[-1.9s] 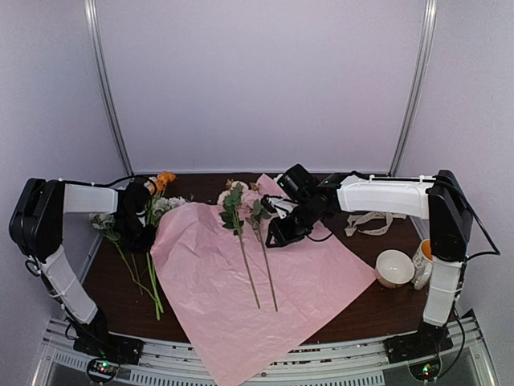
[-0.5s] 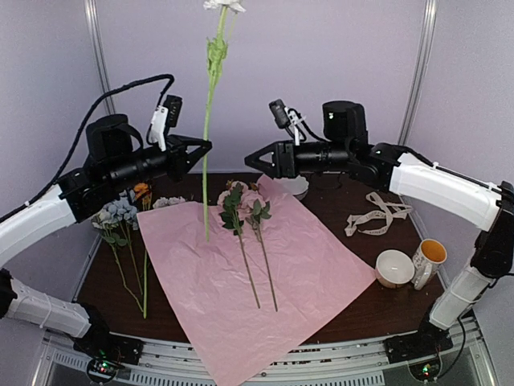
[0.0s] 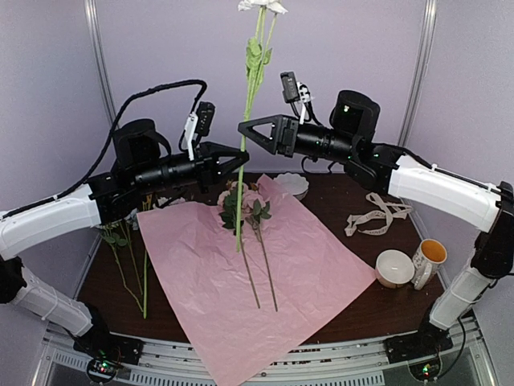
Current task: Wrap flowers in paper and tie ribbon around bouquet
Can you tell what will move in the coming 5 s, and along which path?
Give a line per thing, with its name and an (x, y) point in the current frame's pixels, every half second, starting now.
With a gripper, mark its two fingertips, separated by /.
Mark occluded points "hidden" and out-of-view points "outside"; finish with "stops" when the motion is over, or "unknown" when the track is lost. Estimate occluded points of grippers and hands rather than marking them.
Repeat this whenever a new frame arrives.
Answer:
long-stemmed white flower: (250, 106) (247, 114) (244, 192) (243, 215) (239, 222) stops
orange flower stem: (145, 231) (145, 231) (145, 231) (145, 231) (145, 231) (146, 231) (138, 204) (125, 157) (162, 111) (228, 102) (240, 135)
robot's left gripper: (246, 155)/(247, 156) (223, 157)/(236, 166) (134, 214)/(148, 209) (136, 239)/(149, 235) (123, 238)/(133, 234) (144, 245)/(156, 242) (141, 260)/(147, 259) (126, 232)/(126, 231) (172, 158)/(173, 158) (239, 160)/(240, 160) (229, 160)/(240, 166)
robot's right gripper: (240, 126)/(245, 126) (243, 142)/(243, 142) (252, 226)/(253, 226) (245, 220)/(250, 221) (257, 217)/(265, 218) (263, 222)/(272, 222) (265, 222)/(273, 222) (267, 219)/(276, 219) (251, 164)/(258, 163) (236, 129)/(238, 130) (239, 140)/(240, 140)

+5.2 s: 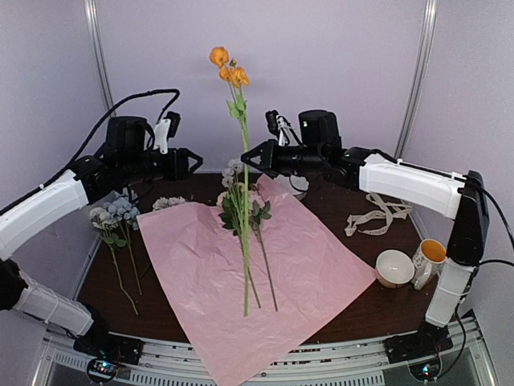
orange flower stem: (241, 150) (249, 219) (244, 224) stops
leafy white flower bunch: (165, 225) (165, 225) (165, 225) (165, 224) (149, 215) (127, 172) (201, 136) (230, 123) (233, 123) (234, 124) (240, 143)
robot's left gripper: (188, 161)/(201, 161) (128, 243)/(138, 240) (146, 251)/(161, 248) (156, 253)/(163, 253) (140, 242)/(141, 242) (129, 204)/(130, 204) (222, 171)/(222, 171) (235, 172)/(235, 172) (235, 175)/(236, 175) (236, 172)/(237, 173) (229, 178)/(241, 184)
robot's right gripper: (243, 159)/(245, 160) (254, 223)/(256, 223) (257, 223)/(264, 226) (258, 220)/(265, 222) (262, 215)/(269, 217) (262, 209)/(269, 211) (233, 152)/(235, 156) (228, 153)/(232, 156) (230, 157)/(238, 158) (234, 161)/(241, 162) (239, 166)/(239, 166)

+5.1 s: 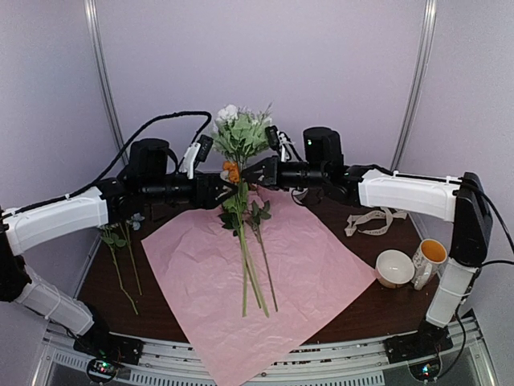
leafy white flower bunch: (242, 148) (254, 217) (264, 220) (267, 220) stops
blue flower stem: (126, 229) (126, 229) (126, 229) (120, 206) (147, 180) (200, 158) (253, 135) (262, 182) (264, 211) stops
cream rose stem with bud: (113, 250) (113, 250) (113, 250) (113, 250) (113, 250) (113, 250) (113, 250) (113, 250) (114, 250) (123, 230) (173, 143)
robot's left gripper: (222, 184)/(236, 189) (128, 231)/(148, 226) (124, 254)/(139, 249) (132, 245)/(133, 245) (181, 171)/(182, 171) (240, 174)/(241, 174) (224, 169)/(241, 177) (113, 238)/(138, 227) (108, 268)/(129, 256) (115, 252)/(116, 251) (184, 169)/(185, 169)
robot's right gripper: (243, 175)/(243, 175) (259, 238)/(264, 240) (264, 219)/(273, 220) (268, 221)/(277, 221) (253, 187)/(260, 187) (238, 144)/(242, 145) (245, 156)/(245, 156) (263, 217)/(272, 219) (267, 214)/(277, 215) (268, 207)/(278, 208) (253, 171)/(260, 172)

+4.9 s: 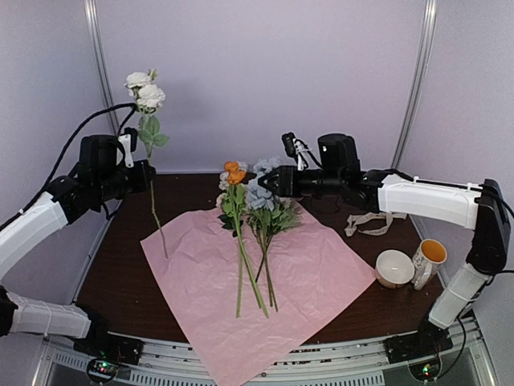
long-stemmed white flower: (237, 224) (237, 224) (237, 224) (237, 224) (237, 224) (237, 224) (234, 227) (211, 230) (203, 231) stops
orange flower stem: (241, 226) (241, 226) (241, 226) (240, 226) (239, 226) (239, 226) (237, 228) (215, 229) (208, 230) stops
leafy white flower bunch: (270, 222) (270, 222) (270, 222) (270, 222) (270, 222) (270, 222) (269, 222) (241, 219) (234, 217) stops
blue flower stem: (264, 211) (264, 211) (264, 211) (263, 211) (262, 211) (263, 211) (262, 212) (219, 215) (202, 217) stops
cream rose stem with bud: (149, 145) (252, 140) (257, 159) (240, 207) (230, 237) (230, 237) (228, 240) (208, 241) (201, 240) stops
pink rose stem: (239, 230) (239, 230) (239, 230) (239, 230) (239, 230) (239, 230) (237, 232) (216, 235) (209, 235) stops
pink rose stem: (259, 233) (259, 233) (259, 233) (259, 233) (259, 233) (259, 233) (258, 235) (235, 231) (227, 231) stops
pink wrapping paper: (250, 275) (250, 275) (250, 275) (250, 277) (250, 277) (250, 277) (252, 278) (242, 271) (237, 270) stops
robot's left gripper: (154, 172)/(155, 172) (248, 178)/(248, 179) (219, 178)/(234, 186) (163, 228)/(187, 227) (171, 222)/(192, 221) (168, 230)/(188, 233) (180, 242)/(180, 242) (151, 251)/(151, 251) (147, 253)/(147, 253) (135, 242)/(152, 242) (155, 241)/(165, 241)
robot's right gripper: (258, 182)/(267, 183) (237, 156)/(243, 156) (247, 170)/(248, 170) (251, 223)/(260, 223) (280, 194)/(294, 196) (318, 221)/(332, 221) (313, 231)/(314, 231) (278, 199)/(280, 199) (295, 206)/(307, 204) (267, 271)/(276, 266) (264, 288)/(271, 283)

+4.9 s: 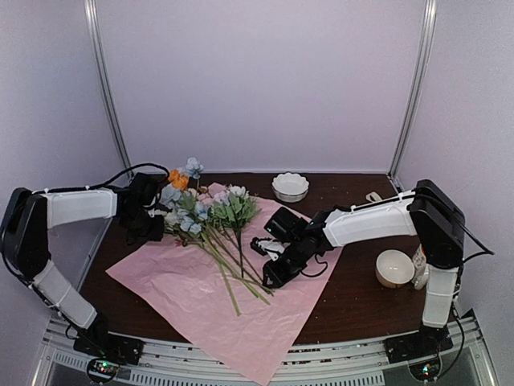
robot's left gripper: (151, 237)/(160, 237) (169, 227)/(179, 228) (171, 195)/(190, 200) (168, 216)/(190, 227) (168, 219)/(190, 230) (200, 252)/(212, 268) (231, 308)/(231, 337) (230, 306)/(228, 336) (227, 303)/(227, 334) stops
robot's right gripper: (265, 286)/(272, 282) (261, 289)/(268, 283) (296, 316)/(296, 295) (297, 350)/(287, 336) (282, 337)/(282, 336) (282, 339)/(282, 339) (281, 330)/(281, 330) (288, 343)/(283, 330) (293, 343)/(286, 330) (296, 344)/(289, 332) (287, 337)/(287, 337)

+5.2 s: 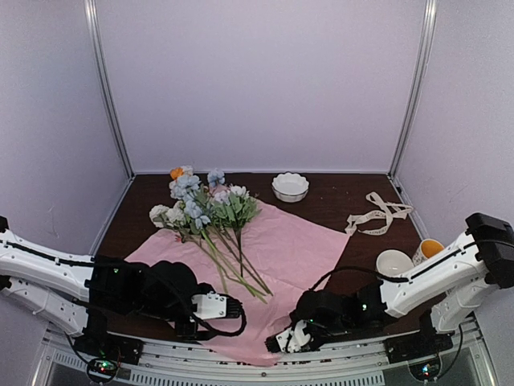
pink wrapping paper: (234, 271) (234, 273) (234, 273) (233, 272) (232, 271) (231, 269) (231, 269) (231, 259) stops
robot's left gripper: (222, 303)/(221, 333) (225, 323)/(218, 351) (222, 321)/(214, 351) (219, 318)/(212, 348) (226, 322)/(219, 349) (235, 331)/(225, 360) (238, 335)/(237, 339) (233, 311)/(233, 311) (222, 297)/(222, 297) (223, 290)/(223, 290) (216, 281)/(216, 281)
robot's right gripper: (287, 330)/(287, 330) (284, 323)/(283, 319) (298, 339)/(290, 323) (285, 348)/(276, 332) (277, 345)/(270, 329) (274, 343)/(269, 326) (278, 340)/(273, 323) (286, 314)/(287, 293) (278, 263)/(282, 252) (273, 302)/(274, 302) (295, 296)/(296, 294)

